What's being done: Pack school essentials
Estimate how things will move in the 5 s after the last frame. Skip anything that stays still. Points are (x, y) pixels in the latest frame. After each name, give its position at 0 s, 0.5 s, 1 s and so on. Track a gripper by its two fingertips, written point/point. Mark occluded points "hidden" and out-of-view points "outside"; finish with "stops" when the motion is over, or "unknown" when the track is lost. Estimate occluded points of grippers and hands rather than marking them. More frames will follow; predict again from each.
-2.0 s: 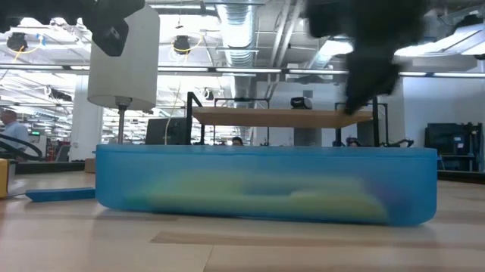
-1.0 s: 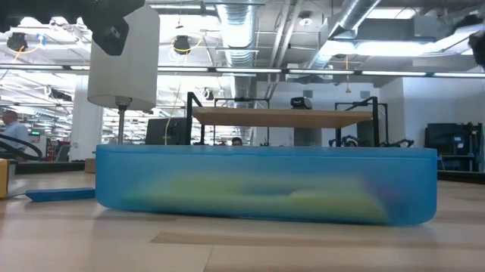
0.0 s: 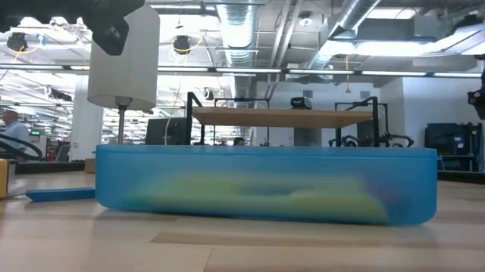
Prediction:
robot's left gripper: outside outside outside outside (141, 3)/outside (141, 3)/outside (141, 12)/outside (142, 17)/(132, 2) stops
robot's right gripper: outside outside outside outside (443, 165)/(444, 166) (432, 191)/(437, 199) (407, 164)/(410, 175) (434, 215)/(434, 211) (450, 189)/(453, 188) outside outside

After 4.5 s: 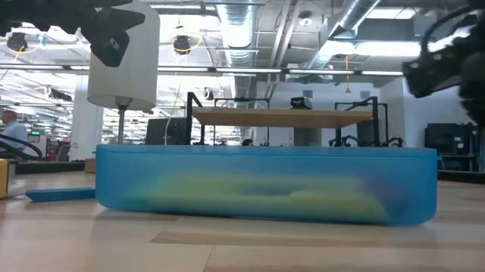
orange pencil with pink eraser: hidden hidden hidden hidden (477, 197) (476, 196) (477, 201) (479, 212) (480, 215) stops
robot's right gripper: outside outside outside outside (472, 197)/(472, 197) (469, 196)/(469, 196) (461, 179)/(461, 179) (461, 150)/(454, 158) outside/(483, 174) outside/(482, 220) outside

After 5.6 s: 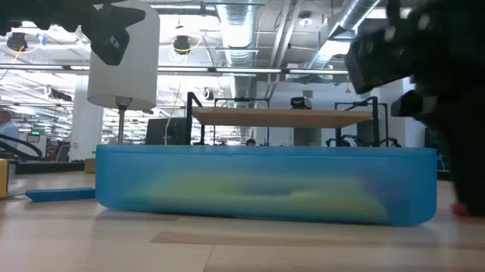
orange pencil with pink eraser: (476, 211) (474, 203) (475, 204) (476, 206) (465, 202) (446, 195) (434, 191) (431, 190) (427, 189) stops
robot's right gripper: (465, 215)/(465, 215) (454, 199)/(454, 199) (474, 207)/(456, 200) (476, 241)/(473, 240) (457, 202)/(457, 202) (452, 185)/(452, 185) (403, 146)/(401, 147) (456, 195)/(438, 189) (449, 208)/(443, 205) (422, 196)/(422, 196) (404, 181)/(404, 181)

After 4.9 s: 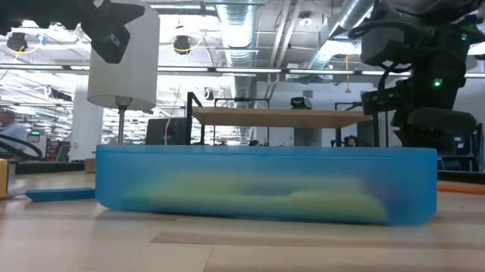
robot's right gripper: (405, 181)/(405, 181) (381, 176)/(382, 176) (346, 168)/(352, 167) (344, 170)/(350, 170) (345, 187)/(351, 185) (353, 186)/(357, 184) (355, 190)/(359, 188) (360, 192)/(360, 191) (355, 180)/(355, 180) (352, 176)/(352, 176) (348, 177)/(350, 173)

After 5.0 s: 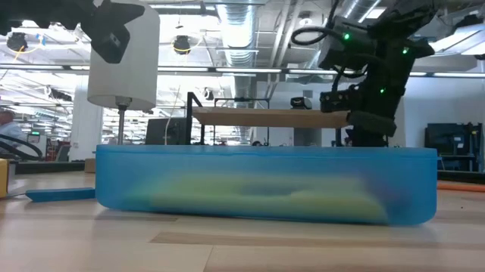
robot's right gripper: (348, 177)/(350, 173) (351, 195)/(352, 192) (361, 190)/(362, 187) (365, 194)/(365, 194) (366, 186)/(366, 186) (364, 172)/(364, 172) (418, 150)/(416, 150) outside outside outside outside

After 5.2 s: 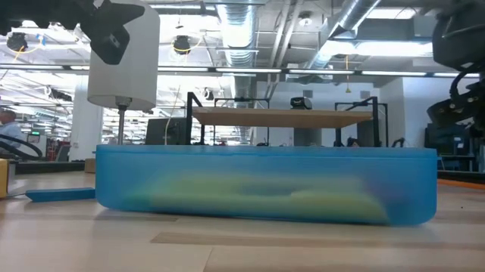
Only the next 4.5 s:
orange pencil with pink eraser: (421, 179) (414, 156) (346, 96) (268, 108) (218, 142) (201, 155) (203, 156) (216, 169) (221, 175) (221, 175)
robot's left gripper: (141, 9)/outside (141, 9)/outside (141, 9)/outside (140, 8)/outside (136, 6)/outside (119, 8)/outside outside outside outside (97, 27)/(83, 10)
robot's right gripper: outside outside (409, 115)/(409, 115) (353, 142)/(353, 142) (352, 140)/(341, 146) (276, 40)/(273, 57) (167, 55)/(168, 60) (179, 151)/(179, 152) (200, 75)/(201, 75) outside

